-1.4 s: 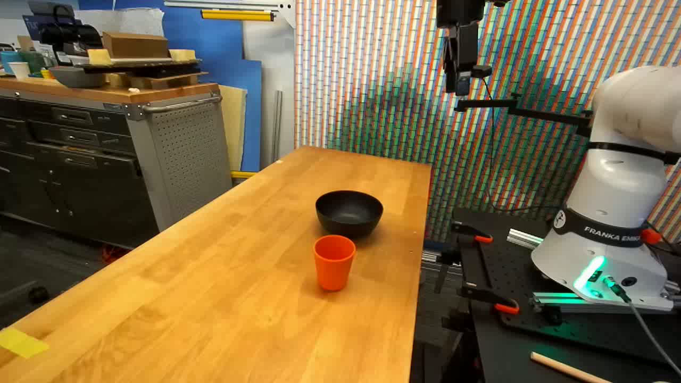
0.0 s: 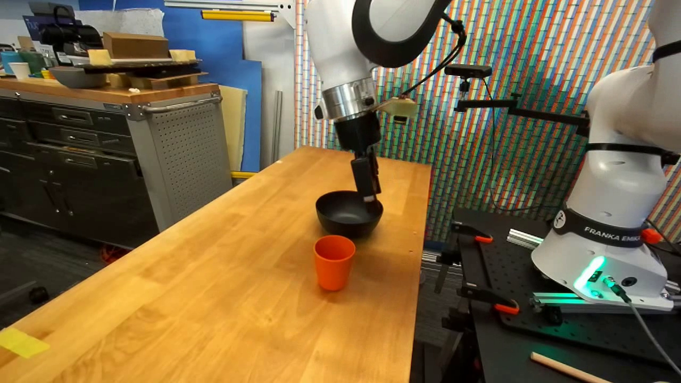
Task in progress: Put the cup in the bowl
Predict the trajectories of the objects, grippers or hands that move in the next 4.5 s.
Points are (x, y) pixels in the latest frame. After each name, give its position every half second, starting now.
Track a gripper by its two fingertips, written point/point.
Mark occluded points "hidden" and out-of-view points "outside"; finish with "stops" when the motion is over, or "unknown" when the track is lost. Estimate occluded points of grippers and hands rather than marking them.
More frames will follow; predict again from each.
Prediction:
orange cup: (334, 263) (333, 261) (331, 260) (329, 251) (324, 211) (331, 184) (352, 191) (354, 208) (355, 214) (355, 214)
gripper: (376, 193)/(374, 211) (348, 215)/(339, 236) (342, 232)/(333, 250) (338, 242)/(335, 247) (329, 225)/(328, 227) (344, 167)/(342, 168) (367, 185)/(365, 186) (367, 200)/(360, 203) (367, 184)/(346, 192) (357, 149)/(337, 164)

